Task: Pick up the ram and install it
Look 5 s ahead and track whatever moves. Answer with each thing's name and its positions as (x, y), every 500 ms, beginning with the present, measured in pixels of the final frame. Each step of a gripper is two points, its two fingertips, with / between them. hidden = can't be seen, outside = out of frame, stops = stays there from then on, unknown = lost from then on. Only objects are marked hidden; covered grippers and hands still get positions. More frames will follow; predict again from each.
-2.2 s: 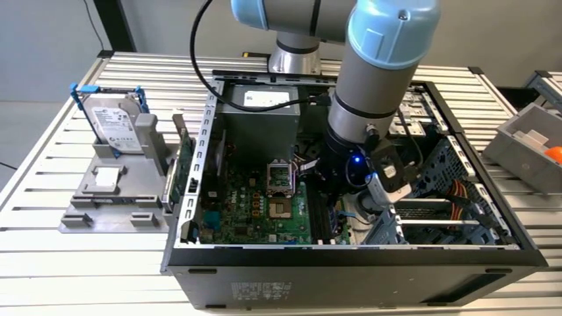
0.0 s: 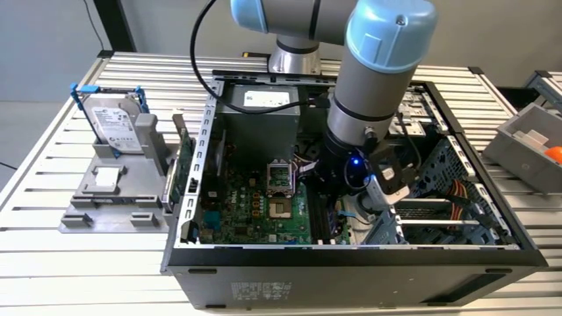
gripper: (329, 203)/(329, 203) (328, 205)/(328, 205) (328, 205)/(328, 205) (332, 204)/(324, 204) (353, 201)/(305, 200) (355, 196)/(306, 195) (358, 190)/(308, 189) (332, 194)/(332, 194) stops

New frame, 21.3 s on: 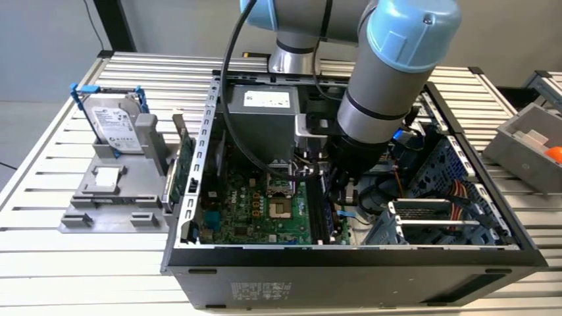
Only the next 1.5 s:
gripper: (329, 200)/(329, 200) (331, 194)/(331, 194) (334, 186)/(334, 186) (337, 179)/(337, 179)

